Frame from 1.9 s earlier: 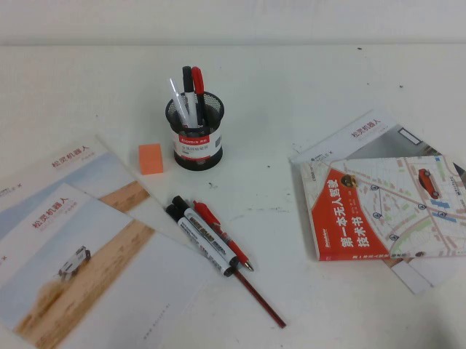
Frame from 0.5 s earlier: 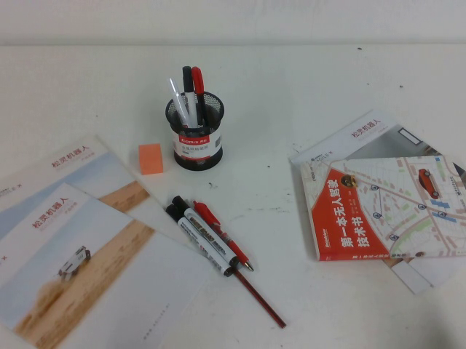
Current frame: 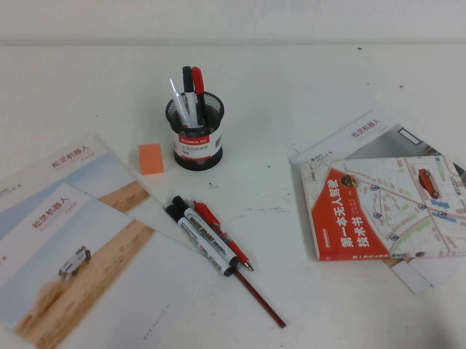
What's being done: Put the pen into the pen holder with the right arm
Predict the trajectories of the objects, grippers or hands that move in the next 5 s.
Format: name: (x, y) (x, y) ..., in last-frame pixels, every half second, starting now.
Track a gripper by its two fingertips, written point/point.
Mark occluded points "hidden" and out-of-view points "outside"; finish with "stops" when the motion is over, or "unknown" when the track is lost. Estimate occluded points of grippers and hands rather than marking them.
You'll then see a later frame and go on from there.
robot's right gripper: outside outside outside outside outside outside outside outside (372, 239)/(378, 236) (268, 214)/(289, 197) (227, 218)/(246, 203)

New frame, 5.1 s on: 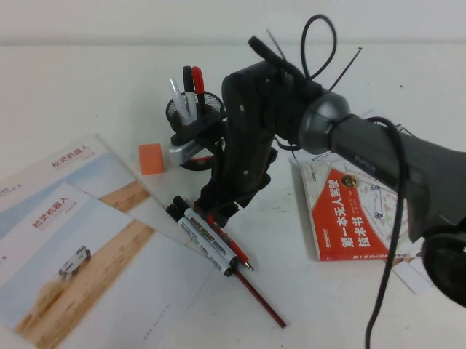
red ballpoint pen: (223, 235) (223, 235) (226, 233) (229, 232) (229, 220) (201, 148) (173, 75) (194, 83) (204, 101) (206, 112) (206, 112)
white marker with black cap: (199, 240) (189, 246) (193, 243) stops
robot's right gripper: (222, 219)/(240, 203) (210, 230)/(227, 215) (216, 226)/(219, 223) (217, 228)/(230, 216) (216, 213)/(221, 208) (179, 101)/(186, 97) (171, 68)/(177, 65) (193, 61)/(200, 58) (196, 79)/(209, 74) (211, 22)/(213, 21) (325, 99)/(326, 99)

